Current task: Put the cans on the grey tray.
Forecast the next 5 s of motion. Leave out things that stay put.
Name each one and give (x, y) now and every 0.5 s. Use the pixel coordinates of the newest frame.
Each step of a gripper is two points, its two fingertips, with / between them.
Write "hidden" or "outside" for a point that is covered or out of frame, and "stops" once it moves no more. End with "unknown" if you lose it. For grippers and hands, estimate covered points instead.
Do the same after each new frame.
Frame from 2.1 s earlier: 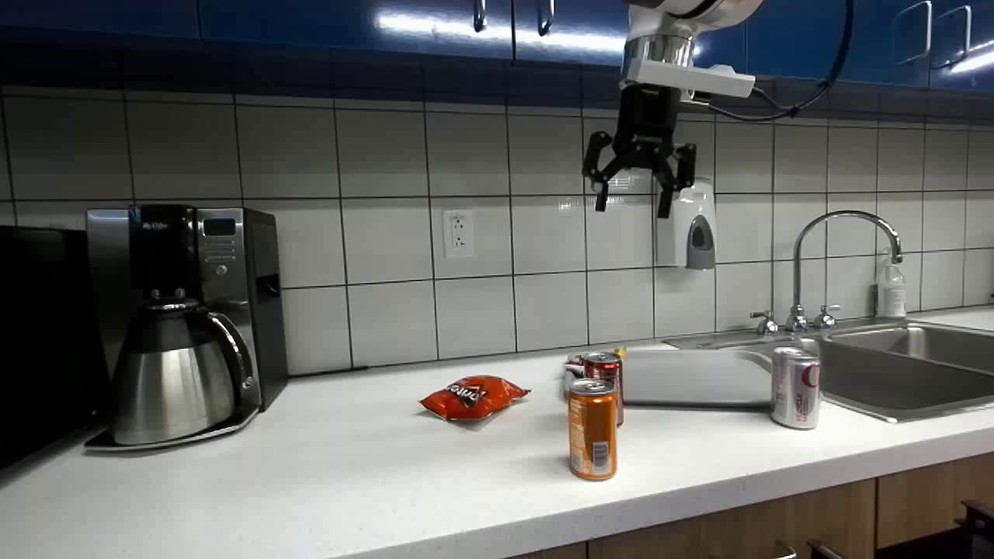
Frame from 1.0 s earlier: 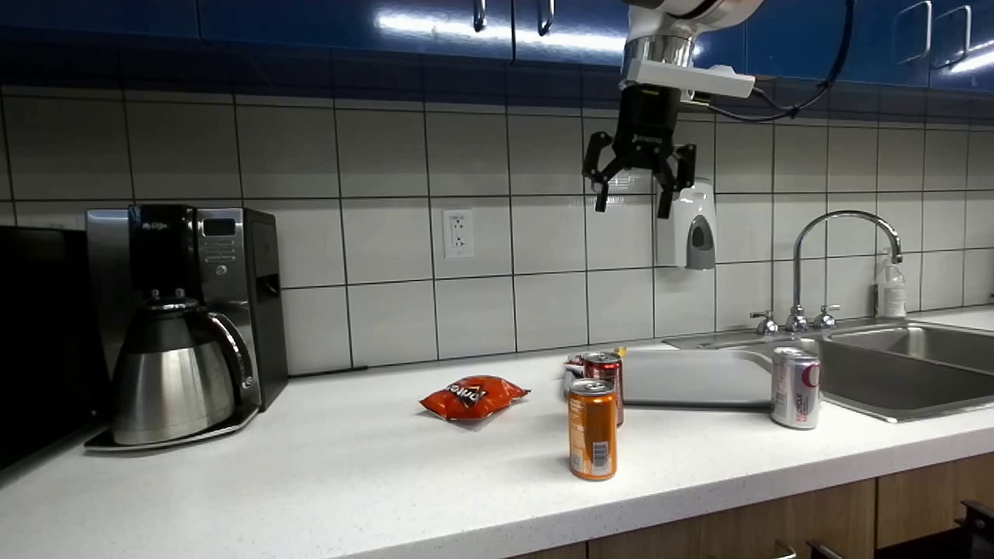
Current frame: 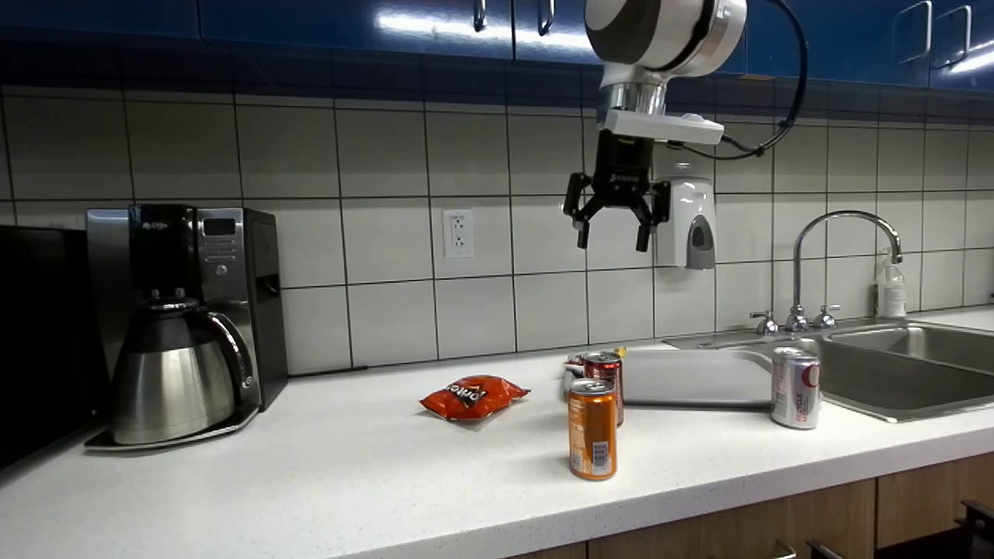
red soda can: (603, 390) (603, 390) (603, 390) (603, 390) (603, 390) (603, 390) (603, 390) (602, 390) (601, 388) (597, 375) (594, 362)
gripper: (638, 250)/(586, 248) (632, 280)/(581, 280) (627, 302)/(579, 307) (625, 322)/(578, 331) (628, 343)/(580, 353) (629, 356)/(581, 367) (626, 366)/(578, 377) (625, 371)/(577, 383) (617, 379)/(586, 386) (612, 373)/(581, 380) (600, 352)/(569, 358)

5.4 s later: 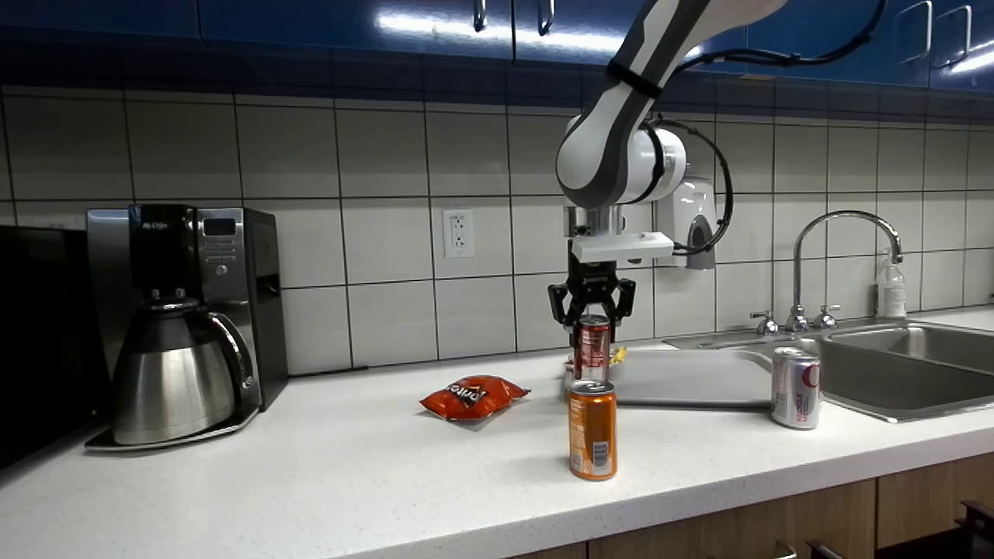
gripper: (608, 341)/(577, 346) (625, 335)/(594, 340) (626, 342)/(595, 347) (621, 350)/(591, 356) (623, 344)/(579, 351) (617, 330)/(573, 337) (608, 306)/(563, 311) (591, 291)/(542, 293) (567, 282)/(513, 282) stops

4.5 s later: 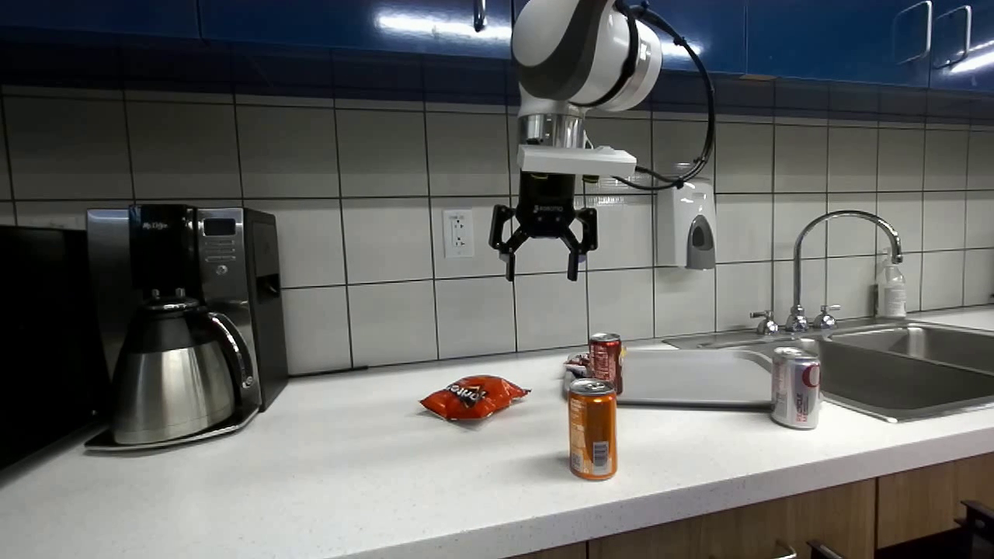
gripper: (569, 278)/(513, 280) (568, 282)/(513, 284) (565, 297)/(508, 306) (577, 326)/(519, 338) (593, 347)/(533, 360) (604, 367)/(542, 379) (615, 381)/(550, 393) (622, 390)/(556, 402) (622, 394)/(556, 407) (622, 401)/(557, 414) (617, 407)/(561, 418)

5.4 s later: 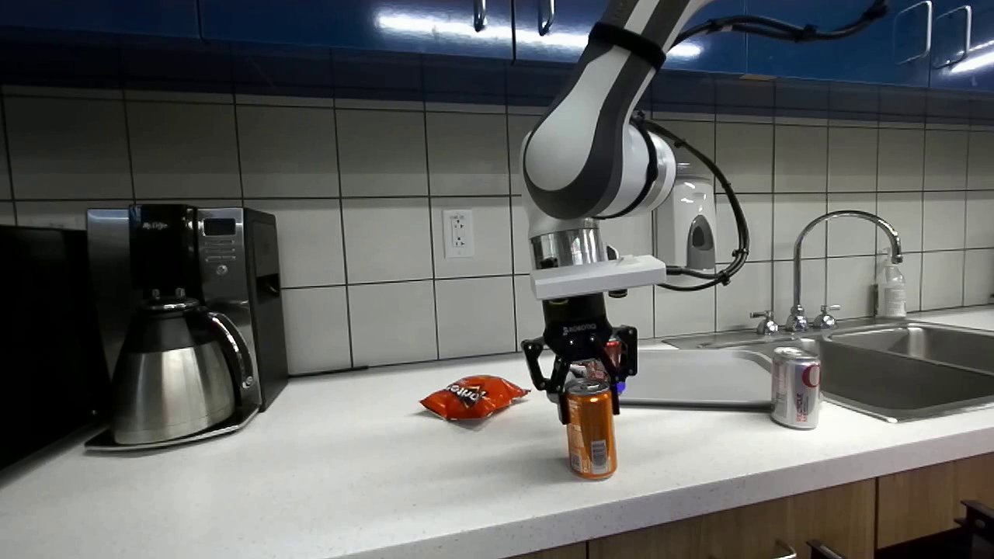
orange soda can: (590, 430) (587, 416) (596, 402) (620, 389) (645, 376) (661, 368) (667, 364) stops
gripper: (611, 411)/(567, 420) (608, 405)/(565, 414) (609, 384)/(567, 391) (636, 372)/(596, 378) (664, 361)/(627, 366) (684, 354)/(648, 359) (698, 349)/(663, 353) (699, 349)/(666, 353) (687, 352)/(656, 356) (694, 344)/(647, 349) (694, 340)/(647, 345)

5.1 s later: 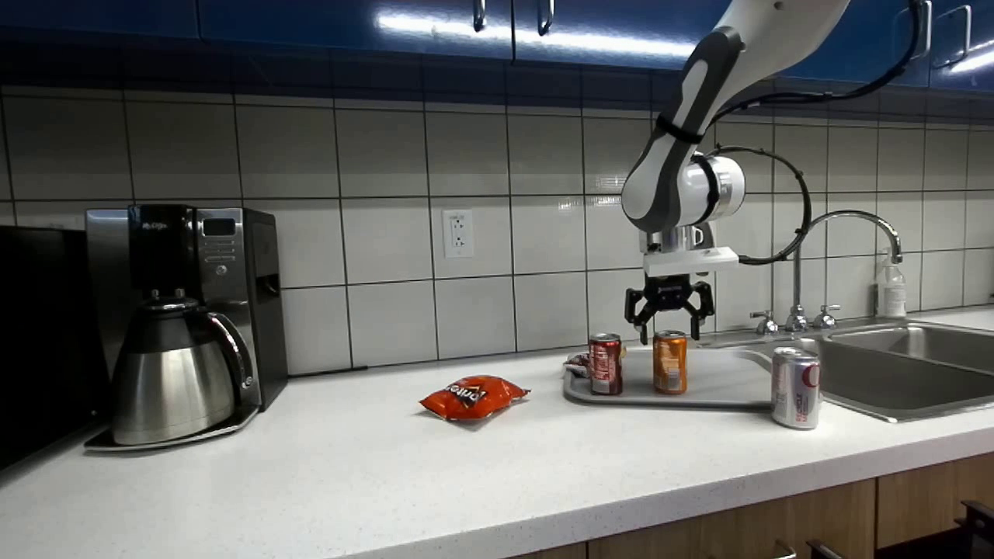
gripper: (693, 338)/(647, 344) (694, 321)/(647, 326) (722, 313)/(673, 318) (735, 315)/(684, 320) (734, 319)/(684, 325) (743, 325)/(693, 331) (757, 329)/(706, 335) (774, 342)/(721, 349) (785, 352)/(730, 359) (791, 361)/(736, 367) (799, 368)/(743, 374)

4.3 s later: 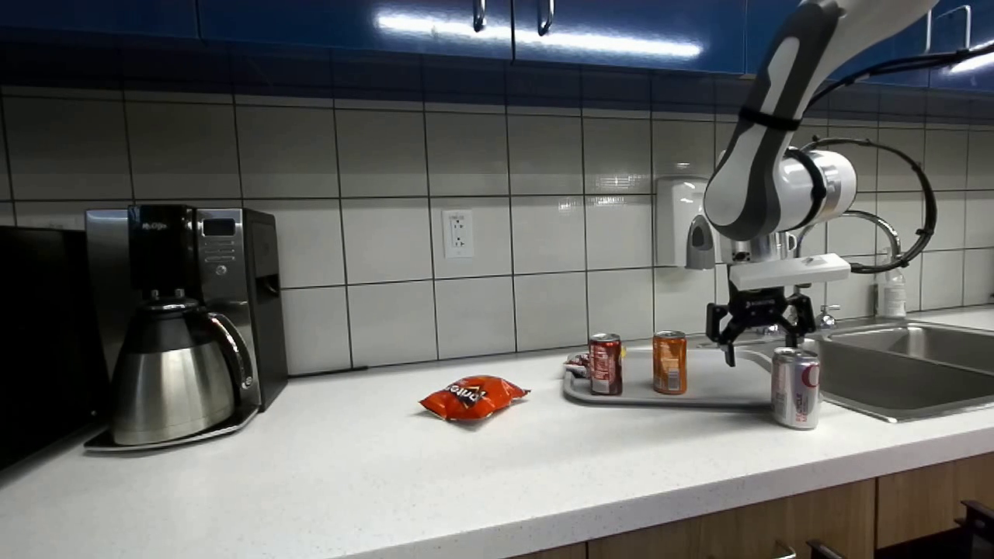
silver soda can: (795, 388) (795, 388) (795, 388) (795, 388) (795, 388) (795, 388) (795, 388) (798, 388) (797, 388) (787, 374) (772, 354)
gripper: (789, 358)/(734, 365) (796, 366)/(740, 372) (801, 371)/(744, 377) (803, 370)/(745, 376) (808, 367)/(749, 373) (821, 367)/(760, 372) (827, 368)/(764, 373) (818, 376)/(775, 380) (816, 376)/(774, 379) (805, 361)/(765, 365) (789, 343)/(751, 347)

